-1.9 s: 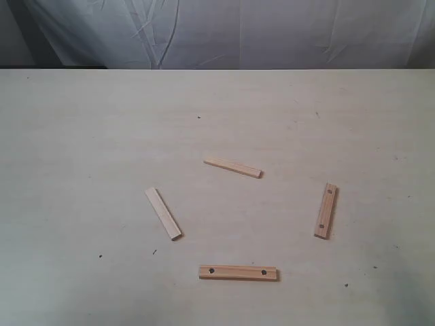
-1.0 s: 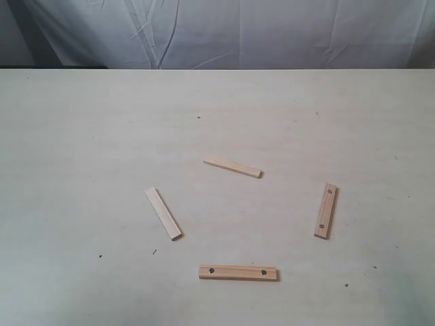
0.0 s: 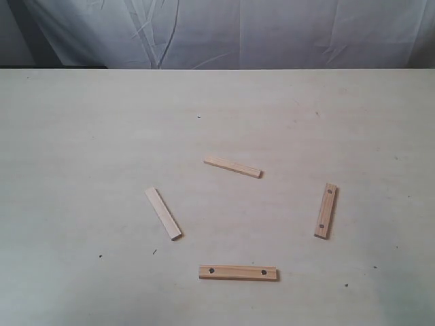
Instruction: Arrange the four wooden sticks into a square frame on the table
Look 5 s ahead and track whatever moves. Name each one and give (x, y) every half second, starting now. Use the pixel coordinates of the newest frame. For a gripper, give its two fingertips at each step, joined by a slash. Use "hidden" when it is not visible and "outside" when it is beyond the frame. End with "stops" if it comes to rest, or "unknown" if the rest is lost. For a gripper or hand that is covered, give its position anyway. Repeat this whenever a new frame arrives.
wooden stick with two dots: (326, 211) (326, 211) (326, 211) (326, 211) (326, 211) (326, 211) (326, 211) (326, 211) (327, 211) (290, 182) (261, 175)
robot's left gripper: outside outside outside outside outside outside outside outside (33, 140)/(33, 140) (65, 149)/(65, 149) (94, 173)/(94, 173)
robot's right gripper: outside outside (340, 118)/(340, 118) (237, 175)/(237, 175) (257, 175)/(257, 175) (310, 154)/(310, 154) (315, 180)/(340, 183) (313, 197)/(341, 203) (313, 207)/(340, 214) (296, 198)/(310, 200) (253, 178)/(265, 178)

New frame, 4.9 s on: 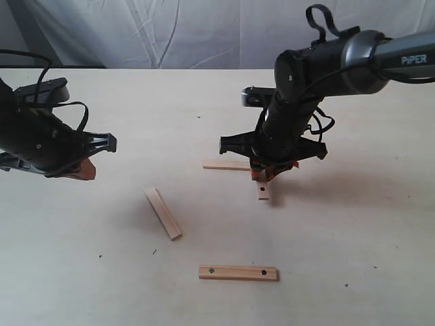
pale plain wooden stick: (163, 213) (163, 213) (163, 213) (163, 213) (166, 212) (176, 205) (202, 179) (215, 175) (217, 180) stops
robot's left gripper: (90, 175)/(90, 175) (96, 171)/(96, 171) (96, 166)/(96, 166) (144, 181)/(147, 181) (46, 151)/(53, 150) (51, 144)/(58, 142) (55, 142)/(61, 140) (57, 142)/(63, 139) (63, 139)/(69, 137) (167, 164)/(167, 164) (223, 245)/(224, 248)
robot's right gripper: (255, 175)/(268, 175) (252, 181)/(264, 182) (241, 161)/(269, 162) (269, 152)/(299, 152) (183, 201)/(211, 192) (164, 220)/(176, 215) (199, 177)/(212, 177) (211, 183)/(223, 183) (201, 175)/(229, 175) (319, 105)/(327, 106) (404, 146)/(404, 146)

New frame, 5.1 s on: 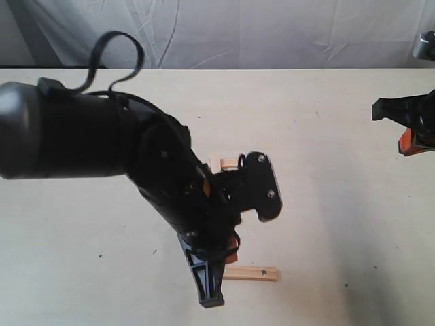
wooden stick with two dots: (238, 273) (238, 275) (245, 240) (256, 172) (250, 184) (247, 192) stops
robot's left gripper: (227, 251)/(228, 259) (234, 261)/(234, 297) (247, 234)/(247, 251) (243, 171)/(244, 184) (242, 182)/(242, 195) (243, 178)/(243, 198) (149, 118)/(150, 119) (15, 49)/(15, 49) outside stops
robot's right gripper: (402, 147)/(402, 147) (397, 143)/(397, 143) (395, 140)/(395, 140) (394, 138)/(394, 138) (394, 136)/(394, 136) (392, 135)/(392, 135) (400, 141)/(400, 141) outside outside outside outside

